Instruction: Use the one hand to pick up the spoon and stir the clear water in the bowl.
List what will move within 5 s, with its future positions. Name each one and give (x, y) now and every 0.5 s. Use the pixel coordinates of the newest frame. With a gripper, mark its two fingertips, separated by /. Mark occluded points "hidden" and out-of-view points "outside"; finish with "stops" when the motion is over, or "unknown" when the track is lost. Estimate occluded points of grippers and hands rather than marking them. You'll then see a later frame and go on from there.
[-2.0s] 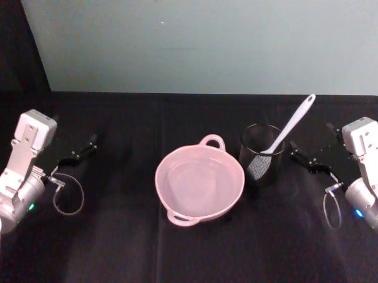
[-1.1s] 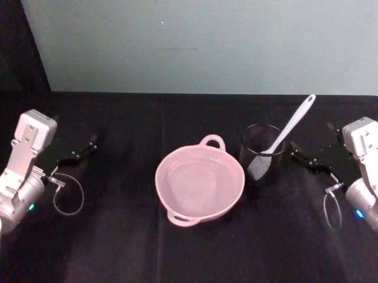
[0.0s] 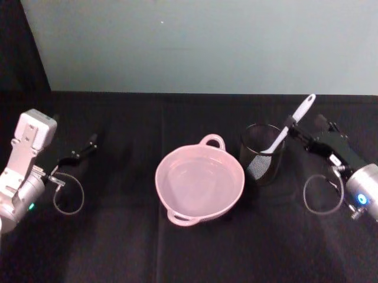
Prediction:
white silicone spoon: (279, 140) (279, 140) (279, 139) (280, 138) (280, 120) (284, 93) (285, 87) (267, 96) (225, 129) (204, 156) (208, 147)
robot's right gripper: (287, 119)/(316, 118) (287, 95)/(308, 102) (294, 98)/(306, 104) (299, 99)/(302, 101) (295, 79)/(299, 79) (293, 40)/(297, 39) (293, 39)/(297, 38) (287, 44)/(291, 43) (211, 90)/(214, 87) (192, 130)/(195, 126) (177, 125)/(180, 122)

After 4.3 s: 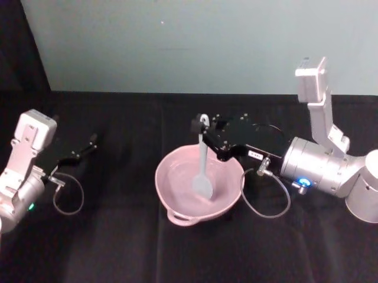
white silicone spoon: (203, 160) (206, 151) (210, 141) (215, 136) (209, 153) (189, 161) (195, 148) (219, 141) (193, 162) (181, 156) (208, 140)
robot's right gripper: (193, 126)/(196, 122) (184, 131)/(187, 127) (183, 111)/(186, 108) (216, 96)/(219, 94) (201, 124)/(204, 120) (175, 131)/(178, 127) (191, 107)/(195, 104) (214, 106)/(217, 103) (184, 133)/(187, 129) (169, 122)/(172, 119) (205, 102)/(209, 99)

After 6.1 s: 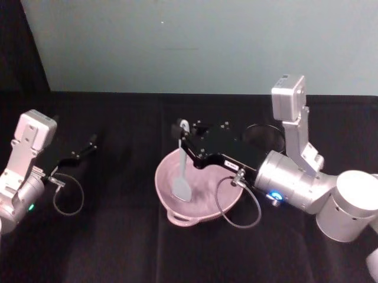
white silicone spoon: (182, 164) (191, 149) (216, 142) (203, 155) (195, 163) (210, 153) (224, 142) (208, 156) (190, 163) (198, 146) (219, 141)
robot's right gripper: (173, 129)/(177, 125) (188, 108)/(192, 106) (219, 102)/(223, 99) (197, 127)/(200, 123) (174, 130)/(177, 127) (200, 106)/(203, 104) (224, 101)/(228, 99) (201, 128)/(205, 125) (176, 132)/(179, 129) (194, 106)/(197, 103) (220, 101)/(224, 99)

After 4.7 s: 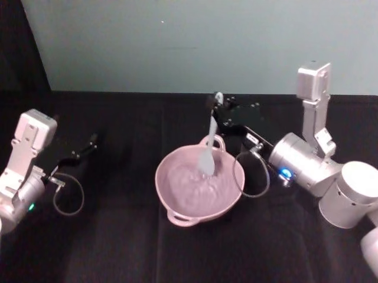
white silicone spoon: (211, 137) (223, 143) (198, 161) (187, 158) (202, 147) (221, 147) (195, 166) (192, 151) (221, 105) (260, 94) (265, 118)
robot's right gripper: (210, 100)/(214, 98) (218, 107)/(222, 105) (184, 131)/(188, 128) (172, 122)/(176, 119) (209, 102)/(213, 100) (215, 113)/(218, 110) (183, 133)/(187, 130) (182, 119)/(186, 115) (215, 58)/(220, 54) (261, 52)/(266, 49) (265, 78)/(269, 76)

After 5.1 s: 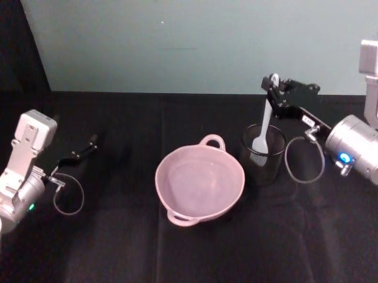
white silicone spoon: (266, 123) (267, 133) (269, 131) (268, 130) (271, 134) (276, 138) (279, 140) stops
robot's right gripper: (264, 83)/(268, 81) (271, 97)/(275, 97) (279, 90)/(282, 90) (277, 87)/(281, 87) (281, 93)/(285, 93) (289, 96)/(306, 98) (291, 105)/(317, 107) (308, 134)/(341, 129) (311, 141)/(347, 128) (303, 138)/(337, 127) (300, 141)/(333, 131)

